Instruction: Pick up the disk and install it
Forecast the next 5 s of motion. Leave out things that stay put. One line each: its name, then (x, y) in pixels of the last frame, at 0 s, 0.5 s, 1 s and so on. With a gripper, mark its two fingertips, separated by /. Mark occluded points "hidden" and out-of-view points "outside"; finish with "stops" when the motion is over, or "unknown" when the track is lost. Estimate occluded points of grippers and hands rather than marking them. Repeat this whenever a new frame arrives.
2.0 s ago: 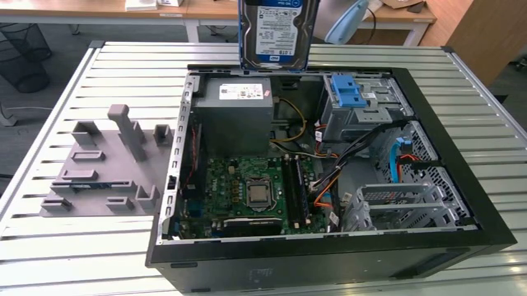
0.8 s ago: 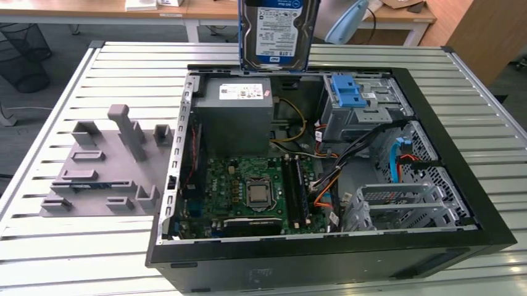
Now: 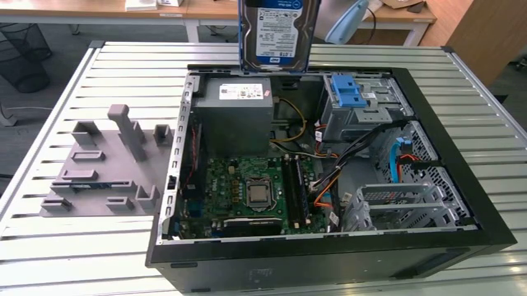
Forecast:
hard disk in blue caddy: (278, 27) (278, 29) (278, 30) (279, 31) (280, 35) (282, 39) (284, 48) (285, 51) (287, 54) (289, 58) (289, 58)
gripper: outside/(253, 7) outside/(254, 8) (254, 1)/(254, 10) (254, 2)/(254, 12) (254, 5)/(254, 15) (255, 11)/(255, 21) (256, 19)/(256, 31) (257, 24)/(257, 36) (258, 30)/(258, 42) (258, 35)/(259, 47) (259, 35)/(259, 48)

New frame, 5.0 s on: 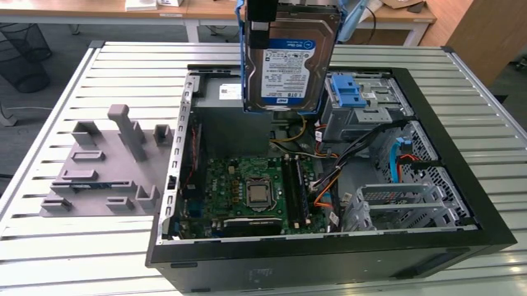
hard disk in blue caddy: (289, 58) (290, 60) (292, 62) (296, 64) (297, 64) (297, 64) (297, 64) (297, 65) stops
gripper: (259, 35)/(259, 48) (259, 36)/(259, 48) (259, 40)/(259, 53) (265, 41)/(265, 54) stops

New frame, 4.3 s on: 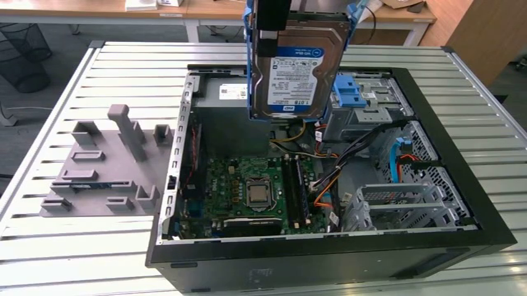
hard disk in blue caddy: (297, 66) (298, 68) (299, 70) (300, 72) (302, 74) (305, 76) (308, 77) (311, 81) (314, 85) (318, 89) (322, 92)
gripper: (266, 43)/(266, 56) (266, 43)/(266, 56) (266, 45)/(267, 59) (267, 49)/(267, 63) (267, 53)/(268, 68) (267, 54)/(268, 68) (275, 54)/(277, 68) (277, 56)/(278, 70) (278, 63)/(279, 79) (281, 67)/(282, 83) (290, 68)/(292, 84)

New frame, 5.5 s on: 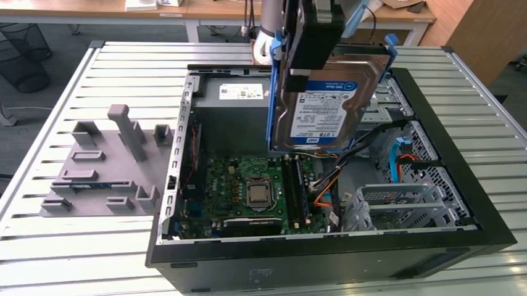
hard disk in blue caddy: (324, 96) (329, 102) (334, 107) (342, 112) (350, 116) (360, 118) (369, 125) (379, 130) (388, 135) (401, 137) (411, 139)
gripper: (291, 73)/(294, 89) (293, 80)/(296, 97) (301, 83)/(304, 100) (309, 87)/(313, 104) (314, 93)/(318, 112) (325, 97)/(329, 116) (332, 104)/(337, 124) (343, 109)/(348, 129) (352, 114)/(358, 134) (366, 117)/(374, 137) (380, 119)/(388, 139)

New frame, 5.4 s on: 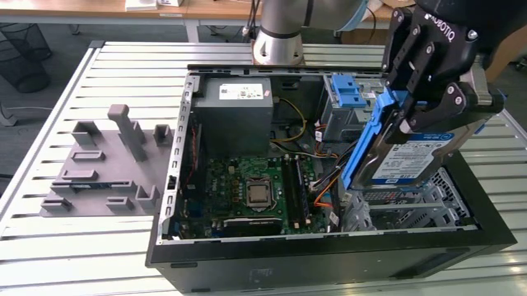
hard disk in blue caddy: (417, 140) (422, 140) (425, 141) (428, 142) (431, 144) (433, 145) (435, 148) (437, 150) (438, 152) stops
gripper: (384, 120)/(393, 139) (386, 121)/(394, 140) (396, 121)/(405, 140) (399, 122)/(408, 141) (400, 124)/(409, 143) (403, 126)/(412, 145) (407, 128)/(416, 147) (407, 131)/(416, 150) (408, 133)/(417, 152) stops

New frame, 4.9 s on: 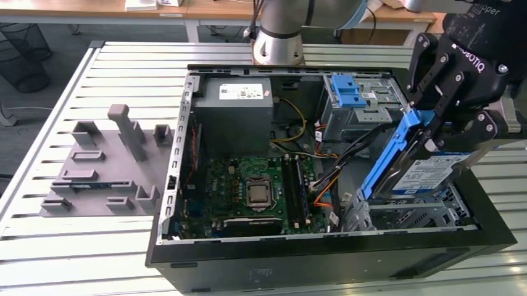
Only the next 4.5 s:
hard disk in blue caddy: (437, 155) (436, 158) (435, 161) (433, 163) (431, 165) (425, 173) (416, 184) (407, 195) (398, 206) (390, 215)
gripper: (407, 136)/(416, 155) (406, 137)/(415, 156) (404, 139)/(413, 158) (403, 142)/(411, 161) (401, 145)/(410, 163) (401, 145)/(410, 163) (400, 142)/(412, 167) (397, 145)/(409, 172) (397, 153)/(406, 174) (398, 160)/(402, 169)

